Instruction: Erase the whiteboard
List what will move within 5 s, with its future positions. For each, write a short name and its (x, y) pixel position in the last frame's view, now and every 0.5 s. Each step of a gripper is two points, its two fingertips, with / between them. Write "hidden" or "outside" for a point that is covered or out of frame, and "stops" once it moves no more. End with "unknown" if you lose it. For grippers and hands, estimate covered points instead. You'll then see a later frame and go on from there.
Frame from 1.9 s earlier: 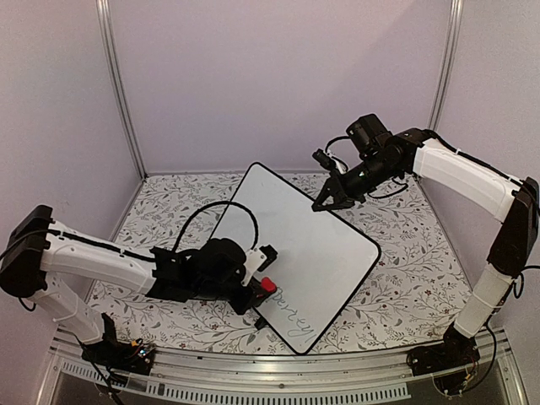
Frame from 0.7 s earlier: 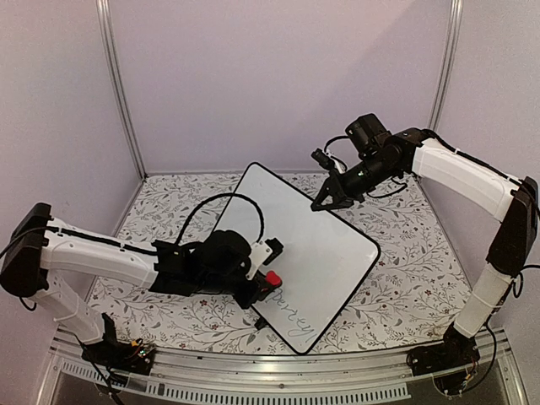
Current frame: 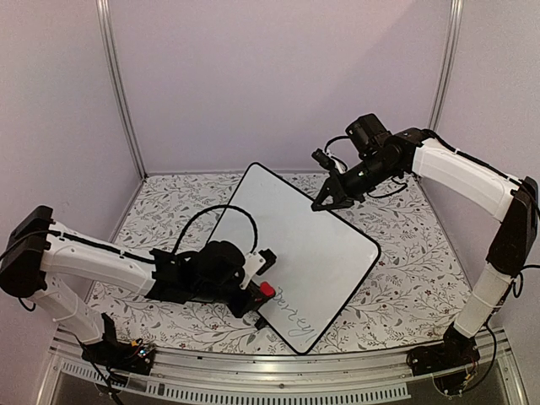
red and black eraser: (261, 296) (253, 305) (257, 300) (261, 296) (263, 293) (257, 301) (252, 309) (260, 295) (270, 282) (269, 292) (262, 304)
robot's left gripper: (261, 293)/(266, 299) (252, 302)/(257, 307) (247, 304)/(252, 309) (255, 299)/(260, 305) (263, 288)/(268, 294) (261, 294)/(266, 299) (250, 306)/(256, 311) (250, 295)/(255, 301) (271, 279)/(276, 285) (269, 287)/(274, 293) (261, 302)/(266, 308)

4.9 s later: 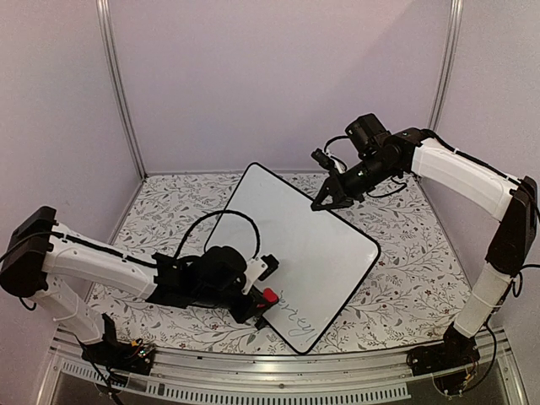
red and black eraser: (264, 302) (256, 309) (267, 280) (272, 285) (271, 303) (264, 318) (263, 308) (272, 294) (274, 302) (265, 318) (263, 303)
robot's left gripper: (263, 299)/(268, 304) (255, 305)/(260, 310) (267, 277)/(273, 282) (271, 284)/(277, 289) (271, 303)/(277, 308) (263, 317)/(268, 322) (255, 293)/(261, 298) (270, 289)/(276, 295) (274, 299)/(280, 304) (265, 318)/(270, 324) (264, 296)/(270, 302)

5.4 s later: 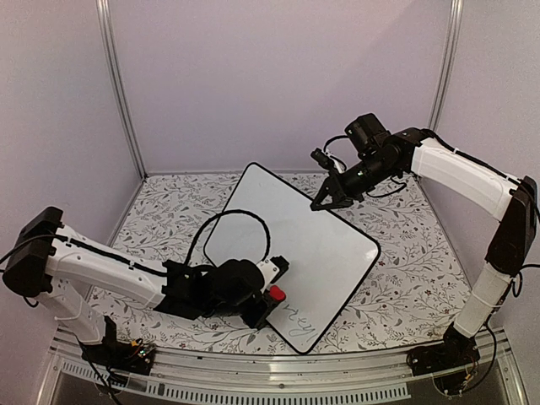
red and black eraser: (272, 300) (270, 312) (263, 305) (273, 303) (275, 309) (268, 321) (269, 308) (275, 310) (272, 317) (269, 315) (280, 310)
robot's left gripper: (271, 297)/(277, 303) (269, 309)/(275, 315) (262, 302)/(268, 308) (277, 299)/(283, 305) (276, 307)/(281, 313) (267, 318)/(272, 324) (269, 303)/(275, 309) (279, 304)/(285, 311) (273, 314)/(279, 320) (263, 313)/(268, 319) (283, 305)/(288, 312)

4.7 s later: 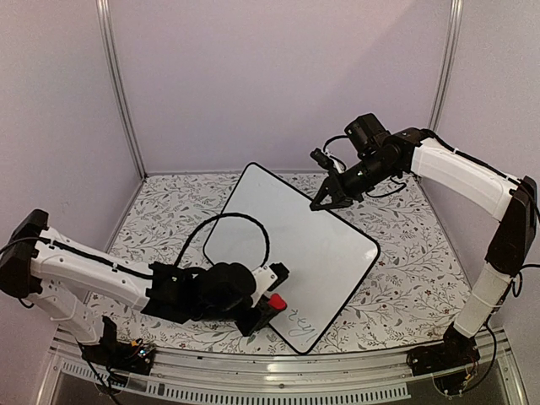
red and black eraser: (271, 309) (283, 311) (273, 324) (271, 321) (288, 306) (287, 314) (278, 330) (274, 325) (288, 315) (287, 321) (277, 325)
robot's left gripper: (271, 305)/(276, 311) (283, 305)/(288, 312) (274, 318)/(279, 325) (267, 316)/(272, 323) (288, 302)/(293, 308) (288, 311)/(293, 318) (278, 326)/(283, 332) (266, 322)/(270, 329) (293, 308)/(298, 315) (286, 316)/(291, 323) (271, 324)/(275, 331)

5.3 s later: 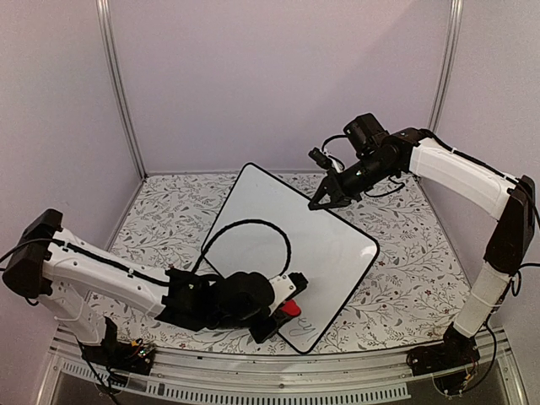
red and black eraser: (284, 315) (294, 317) (284, 327) (277, 329) (288, 324) (289, 330) (275, 336) (293, 321) (291, 329) (280, 335) (266, 327)
robot's left gripper: (285, 309)/(290, 317) (296, 312)/(300, 319) (281, 324)/(286, 331) (273, 325)/(278, 332) (297, 314)/(303, 322) (288, 326)/(293, 333) (273, 332)/(278, 339) (300, 310)/(305, 318) (296, 319)/(301, 327) (276, 336)/(281, 343) (264, 318)/(270, 325)

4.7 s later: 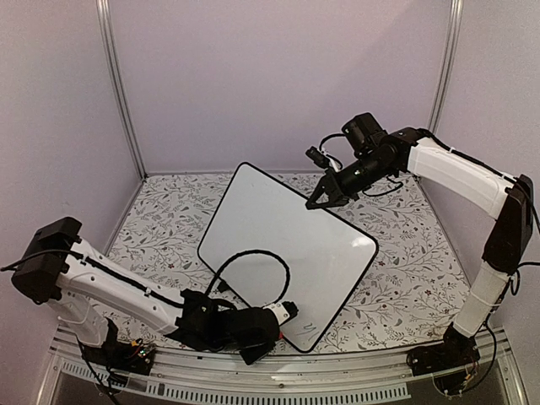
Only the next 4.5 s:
black-framed whiteboard: (288, 254) (283, 253) (277, 250) (263, 241) (261, 240) stops
red and black eraser: (270, 337) (263, 318) (255, 301) (246, 293) (255, 308) (251, 316) (244, 317) (256, 303) (260, 303) (257, 310)
robot's left gripper: (267, 332)/(272, 339) (263, 309)/(269, 316) (249, 292)/(255, 299) (248, 288)/(254, 295) (257, 305)/(262, 312) (253, 311)/(258, 318) (243, 316)/(248, 322) (259, 287)/(265, 293) (261, 299)/(267, 305) (257, 307)/(263, 312)
robot's right gripper: (308, 208)/(309, 208) (307, 207)/(308, 207) (300, 203)/(301, 203) (289, 195)/(290, 196) (287, 194)/(287, 195) stops

